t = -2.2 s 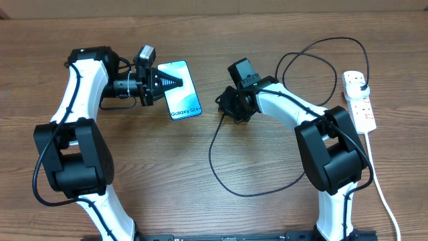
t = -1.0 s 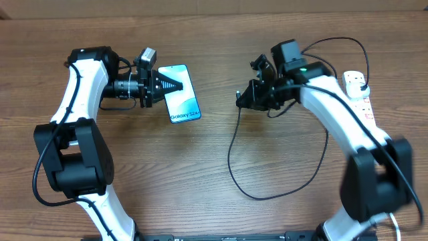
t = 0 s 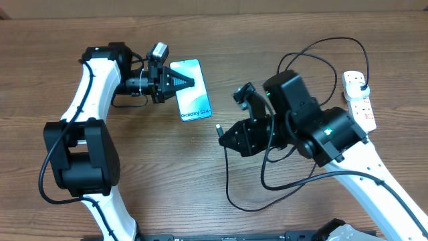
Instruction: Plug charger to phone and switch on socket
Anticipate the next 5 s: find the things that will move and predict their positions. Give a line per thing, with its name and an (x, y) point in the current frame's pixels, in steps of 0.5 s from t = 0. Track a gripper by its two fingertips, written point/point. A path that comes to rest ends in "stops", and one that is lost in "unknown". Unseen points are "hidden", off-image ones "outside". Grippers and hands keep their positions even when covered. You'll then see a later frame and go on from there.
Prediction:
black charger cable plug: (220, 132) (212, 129) (203, 127) (200, 126) (201, 127) (202, 128) (202, 129) (202, 129) (203, 127) stops
robot's right gripper: (222, 142)/(222, 142) (207, 141)/(207, 141) (202, 135)/(203, 135) (202, 137)/(202, 137) (202, 136)/(202, 136) (203, 137)/(203, 137) (207, 138)/(207, 138) (205, 139)/(205, 139) (205, 137)/(205, 137) stops

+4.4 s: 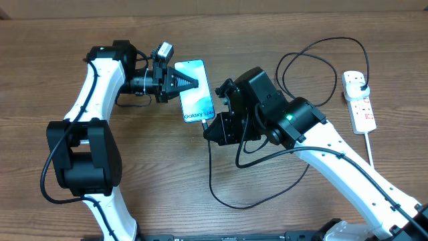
Galaxy smartphone with blue screen: (195, 91) (195, 90) (195, 89) (196, 89) (198, 90) (199, 90) (199, 90) (199, 89) (197, 87) (195, 94) (191, 111)
black charger cable plug: (205, 126) (204, 126) (203, 125) (204, 125) (205, 126) (207, 126) (206, 126) (205, 124) (204, 122) (199, 129) (191, 143)
robot's left gripper: (198, 83)/(198, 83) (198, 82)/(198, 82) (198, 81)/(198, 81) (199, 82)/(199, 82) (201, 82)/(201, 82) (202, 82)/(202, 82) (202, 82)/(202, 82) (202, 82)/(202, 82) (200, 80)/(200, 80) (203, 83)/(203, 82) (192, 106)/(192, 106)
robot's right gripper: (207, 135)/(207, 135) (208, 136)/(208, 136) (206, 135)/(206, 135) (206, 135)/(206, 135) (206, 136)/(206, 136) (210, 133)/(210, 133) (209, 134)/(209, 134) (207, 132)/(207, 132) (206, 129)/(206, 129) (209, 123)/(215, 123) (223, 130)/(241, 129)

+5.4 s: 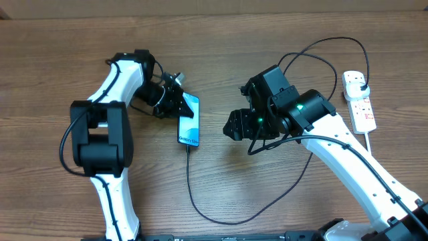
Galaxy smartphone with blue screen: (189, 119) (190, 120) (190, 120) (196, 120) (201, 120) stops
black charger cable plug: (188, 149) (191, 149) (190, 149) (196, 149) (201, 149) stops
robot's left gripper: (192, 116)/(192, 116) (191, 118)/(194, 116) (185, 121)/(194, 117) (187, 119)/(197, 115) (187, 118)/(197, 113) (176, 111)/(189, 106) (156, 84)/(187, 78) stops
robot's right gripper: (227, 132)/(246, 131) (228, 132)/(247, 132) (228, 134)/(248, 133) (228, 134)/(248, 133) (228, 134)/(248, 133) (234, 131)/(252, 131) (279, 125)/(298, 128) (286, 128)/(305, 131) (284, 127)/(306, 131) (291, 125)/(314, 133) (296, 123)/(318, 132)

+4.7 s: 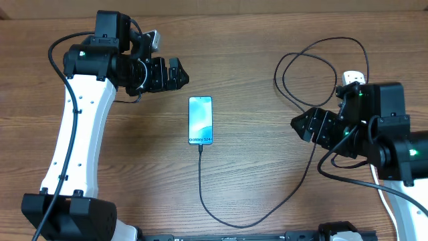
robot's right gripper: (294, 124)/(317, 133) (314, 110)/(329, 119) (365, 87)/(365, 87) (418, 85)/(418, 85) (411, 89)/(411, 89) (394, 97)/(394, 97) (380, 95)/(380, 95) (377, 96)/(377, 96) (373, 93)/(373, 93) (368, 97)/(368, 97) (367, 99)/(367, 99)

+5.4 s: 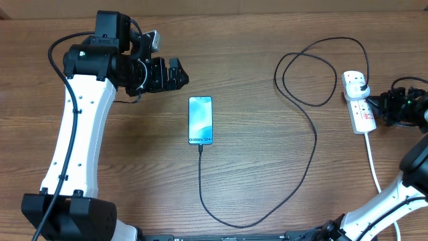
robot's right gripper: (366, 100)/(366, 100) (363, 101)/(363, 101) (404, 105)/(404, 105) (390, 79)/(391, 81) (326, 88)/(329, 90) (318, 98)/(323, 99) (318, 103)/(323, 105) (316, 102)/(348, 105) (317, 106)/(351, 108) (324, 89)/(363, 83) (318, 104)/(362, 93)

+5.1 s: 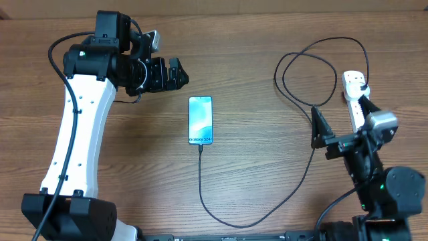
robot's left gripper: (156, 86)/(186, 80) (156, 86)/(186, 80) (156, 86)/(186, 80) (156, 86)/(186, 80) (156, 86)/(186, 80) (149, 81)/(181, 76) (128, 69)/(166, 74) (112, 115)/(152, 119) (116, 132)/(154, 135) (122, 139)/(158, 143) (122, 139)/(158, 143)
robot's right gripper: (315, 108)/(359, 98) (306, 129)/(345, 120) (300, 136)/(336, 129) (298, 139)/(333, 131) stops

